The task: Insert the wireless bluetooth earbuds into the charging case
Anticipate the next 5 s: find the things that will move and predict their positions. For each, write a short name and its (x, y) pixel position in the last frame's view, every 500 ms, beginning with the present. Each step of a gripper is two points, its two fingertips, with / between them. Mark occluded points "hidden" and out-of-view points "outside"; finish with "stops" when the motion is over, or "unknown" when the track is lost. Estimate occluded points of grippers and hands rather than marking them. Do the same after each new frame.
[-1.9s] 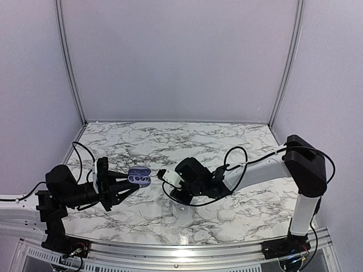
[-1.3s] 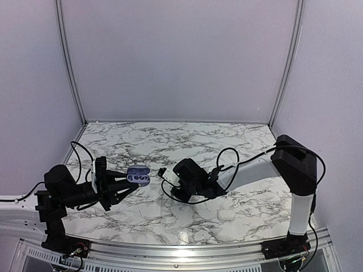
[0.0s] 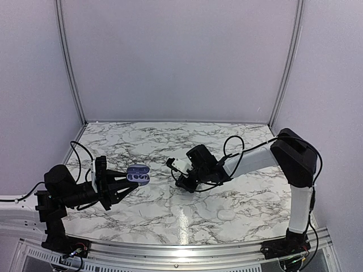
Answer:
purple charging case: (138, 175) (138, 175) (139, 177) (141, 181) (143, 184) (144, 186) (142, 180) (138, 173) (135, 171) stops
purple earbud: hidden hidden (178, 170) (169, 165) (152, 173) (142, 185) (163, 227) (175, 247) stops
robot's left gripper: (134, 177)/(136, 183) (134, 177)/(136, 183) (135, 179)/(137, 186) (138, 183)/(139, 190) (139, 186)/(140, 193) (141, 188)/(142, 195) (141, 186)/(142, 193) (131, 174)/(134, 180) stops
robot's right gripper: (177, 185)/(180, 180) (178, 186)/(180, 183) (179, 185)/(180, 183) (172, 170)/(173, 166) (155, 182)/(154, 175) (145, 193)/(145, 187) (143, 194)/(142, 187) (184, 217)/(184, 208) (180, 244)/(179, 236) (175, 252)/(175, 243) (176, 247)/(176, 240)

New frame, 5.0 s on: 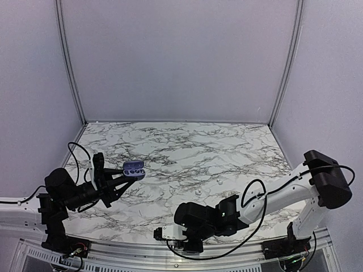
purple charging case: (134, 171) (134, 170) (133, 170) (133, 170) (133, 170) (131, 169) (129, 169) (126, 169) stops
purple earbud: (176, 246) (175, 235) (175, 223) (175, 223) (175, 223) (175, 223) hidden hidden hidden hidden hidden
robot's left gripper: (130, 173)/(133, 178) (130, 172)/(133, 178) (130, 172)/(133, 178) (130, 172)/(132, 178) (130, 172)/(132, 178) (127, 171)/(130, 177) (125, 171)/(128, 177) (123, 172)/(126, 178) stops
robot's right gripper: (176, 247)/(176, 240) (179, 228)/(180, 224) (177, 222)/(179, 215) (165, 221)/(170, 214) (181, 192)/(183, 181) (174, 203)/(170, 191) (182, 222)/(175, 212) (183, 229)/(176, 219) (179, 228)/(173, 221) (177, 226)/(174, 223) (175, 225)/(173, 222)

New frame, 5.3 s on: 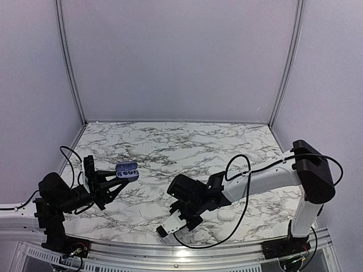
robot's right gripper: (175, 226)/(173, 223) (174, 227)/(172, 224) (171, 225)/(171, 224) (170, 221)/(170, 221) (172, 205)/(169, 197) (168, 222)/(165, 217) (168, 224)/(166, 220) (169, 225)/(167, 221) (170, 226)/(168, 222) (170, 227)/(169, 226) (169, 225)/(169, 225)

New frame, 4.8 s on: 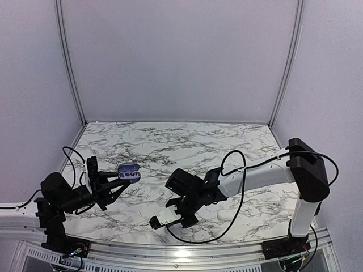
robot's right gripper: (169, 226)/(169, 226) (170, 221)/(170, 221) (172, 227)/(167, 219) (171, 229)/(167, 222) (170, 228)/(168, 225) (169, 221)/(168, 220) (157, 183)/(156, 181) (134, 177)/(134, 175) (131, 181)/(131, 180) stops

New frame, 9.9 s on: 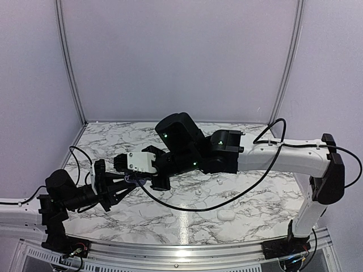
purple charging case: (136, 176) (137, 178) (137, 177) (136, 180) (136, 180) (136, 180) (134, 174) (139, 159) (144, 161) (144, 166) (142, 167)
robot's left gripper: (132, 178)/(134, 185) (134, 181)/(136, 187) (133, 179)/(135, 186) (133, 182)/(135, 189) (133, 183)/(135, 190) (133, 181)/(134, 188) (131, 175)/(134, 181) (134, 158)/(138, 160) (141, 163)/(144, 163) (143, 167)/(146, 166) (135, 170)/(142, 167)
robot's right gripper: (131, 177)/(131, 177) (132, 180)/(132, 180) (136, 185)/(135, 174) (142, 188)/(139, 164) (145, 191)/(142, 160) (142, 197)/(138, 174) (141, 205)/(137, 185) (174, 173)/(178, 142) (191, 162)/(198, 140) (200, 176)/(211, 164) (214, 193)/(230, 185)

